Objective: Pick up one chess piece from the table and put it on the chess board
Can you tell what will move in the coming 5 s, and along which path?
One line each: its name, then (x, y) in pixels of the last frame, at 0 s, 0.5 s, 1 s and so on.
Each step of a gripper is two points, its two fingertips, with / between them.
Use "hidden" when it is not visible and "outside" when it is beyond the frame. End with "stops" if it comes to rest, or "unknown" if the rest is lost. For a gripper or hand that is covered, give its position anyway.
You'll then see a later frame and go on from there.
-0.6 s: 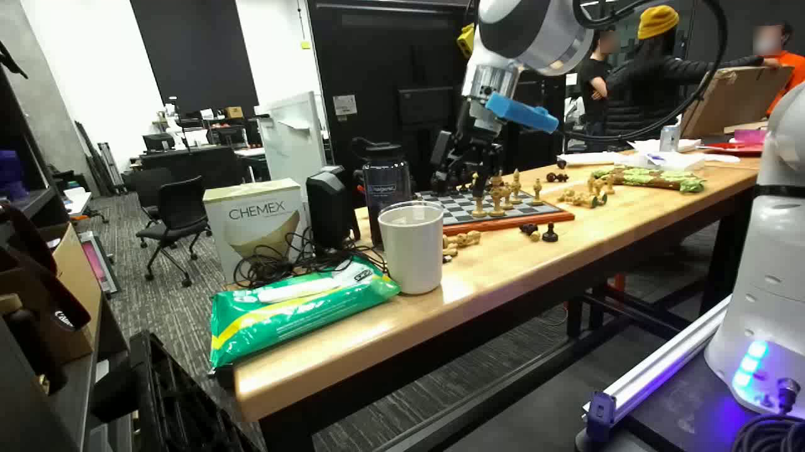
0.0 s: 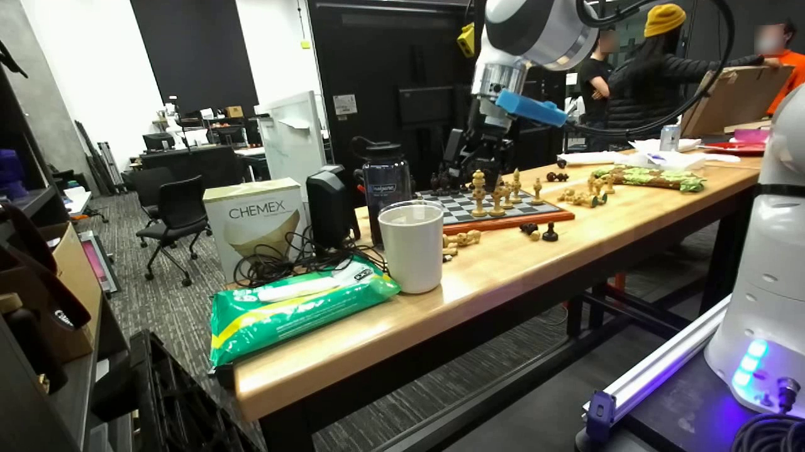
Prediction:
gripper: (487, 195)/(456, 193) (539, 160)/(511, 163) (560, 133)/(534, 139) (562, 136)/(535, 142) (576, 144)/(549, 149) (589, 149)/(561, 156) (603, 154)/(575, 160) (604, 165)/(574, 169) (602, 173)/(574, 176) (592, 179)/(580, 180) (586, 176)/(583, 176)

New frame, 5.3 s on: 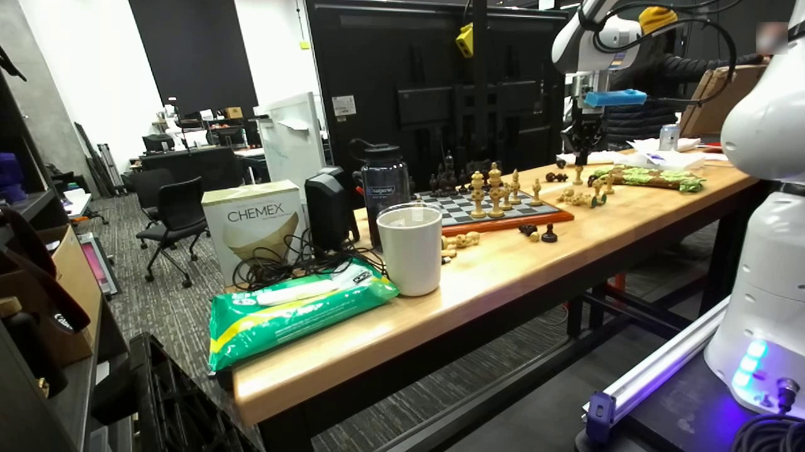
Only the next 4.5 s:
light wooden chess pawn: (579, 173) (568, 154) (553, 161) (537, 169) (525, 181) (520, 189) stops
gripper: (582, 165)/(579, 165) (573, 144)/(570, 144) (553, 142)/(550, 143) (537, 156)/(535, 156) (529, 171)/(527, 172) (523, 179)/(521, 179) (524, 184)/(522, 184) (526, 183)/(520, 185) (535, 165)/(519, 169) (562, 133)/(541, 135)

